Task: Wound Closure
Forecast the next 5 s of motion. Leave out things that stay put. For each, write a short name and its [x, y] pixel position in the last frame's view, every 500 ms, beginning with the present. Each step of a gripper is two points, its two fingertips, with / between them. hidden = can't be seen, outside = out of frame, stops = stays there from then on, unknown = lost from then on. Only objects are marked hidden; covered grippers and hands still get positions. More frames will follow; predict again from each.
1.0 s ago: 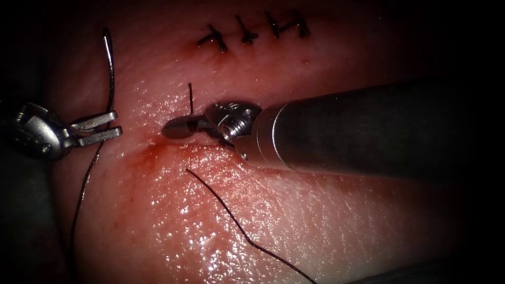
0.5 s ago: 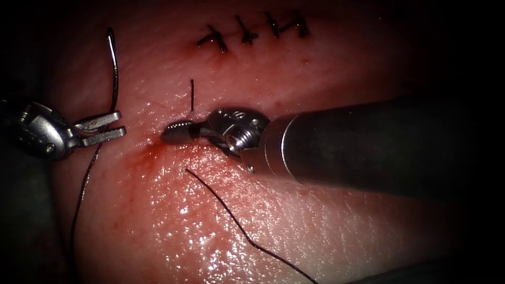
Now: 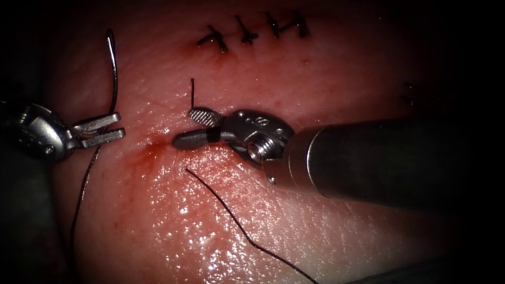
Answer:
black suture thread: [204, 184] [204, 184] [204, 184] [203, 183] [202, 181] [201, 178] [199, 177] stops
right gripper: [189, 113]/[172, 143] [200, 100]/[183, 129] [190, 90]/[175, 113] [172, 94]/[170, 100] [177, 77]/[174, 81] [181, 64]/[178, 68] [183, 56]/[180, 61] [184, 48]/[181, 54] [185, 42]/[181, 47] [190, 41]/[184, 52] [213, 43]/[195, 76]

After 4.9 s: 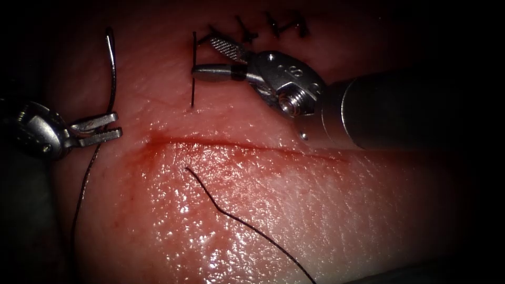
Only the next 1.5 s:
curved suture needle: [113, 74] [112, 71] [110, 60] [107, 47]
left gripper: [116, 117]/[121, 133] [116, 113]/[120, 130] [116, 102]/[120, 118] [125, 85]/[129, 99]
right gripper: [211, 40]/[192, 72] [221, 58]/[205, 93] [216, 80]/[202, 118] [209, 89]/[196, 128]

